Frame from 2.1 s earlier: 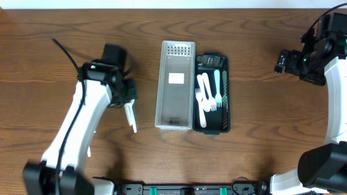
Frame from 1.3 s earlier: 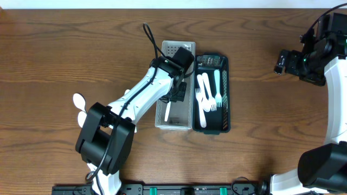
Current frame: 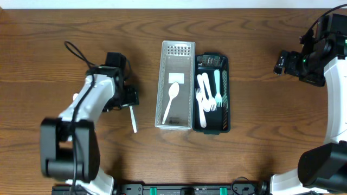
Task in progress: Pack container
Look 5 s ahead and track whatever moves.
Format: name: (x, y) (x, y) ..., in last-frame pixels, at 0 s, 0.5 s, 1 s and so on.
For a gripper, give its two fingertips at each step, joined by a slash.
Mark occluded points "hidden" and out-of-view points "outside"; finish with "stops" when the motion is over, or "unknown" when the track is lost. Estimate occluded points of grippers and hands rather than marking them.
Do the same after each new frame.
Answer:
white plastic spoon: (131, 110) (131, 110) (131, 110) (129, 110) (142, 100) (164, 90) (178, 105) (179, 107) stops
left gripper: (137, 101)/(116, 103) (140, 101)/(113, 107) (137, 103)/(115, 108) (132, 104)/(121, 106) (145, 97)/(139, 97) (168, 90)/(162, 88) (183, 98)/(175, 96) (169, 96)/(153, 94) (98, 99)/(78, 107) (88, 108)/(68, 118) (94, 118)/(74, 128)
right gripper: (277, 73)/(303, 80) (277, 74)/(303, 80) (277, 74)/(303, 80) (277, 74)/(303, 80) (277, 74)/(303, 80) (277, 74)/(303, 80) (277, 74)/(303, 80) (276, 75)/(302, 82) (271, 84)/(297, 89) (270, 86)/(296, 91) (270, 87)/(296, 92)

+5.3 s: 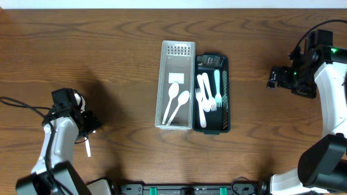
left gripper: (98, 125)/(78, 134) (98, 125)/(78, 135) (99, 124)/(77, 135) (100, 124)/(77, 137) (100, 124)/(76, 138) (98, 125)/(74, 139) (95, 126)/(73, 139) (93, 127)/(72, 141) (90, 130)/(73, 141) (87, 131)/(76, 139) (85, 132)/(80, 137)
right gripper: (270, 88)/(296, 93) (270, 91)/(296, 96) (270, 94)/(296, 98) stops

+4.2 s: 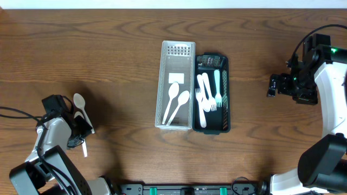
white plastic spoon: (81, 133) (83, 134) (88, 129) (118, 97) (168, 83) (174, 94) (178, 102) stops
left gripper: (88, 131)/(73, 140) (86, 132)/(77, 138) (90, 126)/(85, 130) (120, 97)/(115, 99) (170, 88)/(164, 87) (175, 93)/(167, 89) (158, 85)/(141, 82) (91, 77)/(67, 89) (97, 89)/(71, 103) (99, 100)/(76, 114) (90, 104)/(81, 109)

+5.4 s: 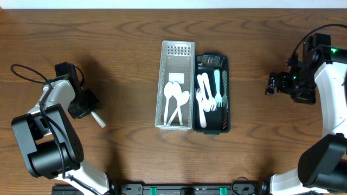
white plastic spoon: (88, 109) (89, 111) (113, 110) (142, 107) (170, 105) (176, 105) stops
left gripper: (88, 105)/(84, 109) (89, 106)/(84, 110) (114, 105)/(107, 106) (146, 103)/(136, 102) (178, 101)/(165, 97) (147, 71)/(121, 71) (117, 62)/(91, 68) (107, 79)/(72, 81) (114, 107)/(81, 113) (118, 125)/(87, 129) (120, 140)/(90, 145)
right gripper: (268, 94)/(294, 99) (268, 95)/(294, 99) (268, 94)/(294, 99) (268, 93)/(294, 98) (268, 92)/(294, 97) (252, 68)/(280, 70) (247, 51)/(274, 53) (266, 69)/(298, 70) (258, 111)/(291, 114) (251, 131)/(282, 135) (249, 146)/(280, 150)

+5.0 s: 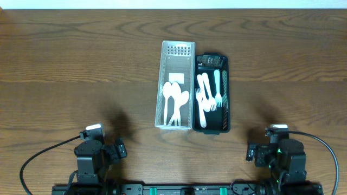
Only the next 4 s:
left gripper: (120, 140)/(90, 145) (120, 138)/(90, 143) (120, 138)/(90, 142) (120, 138)/(90, 142) (118, 137)/(88, 142) (115, 107)/(85, 112) stops
right gripper: (249, 146)/(280, 150) (251, 118)/(282, 119) (251, 108)/(282, 107) stops

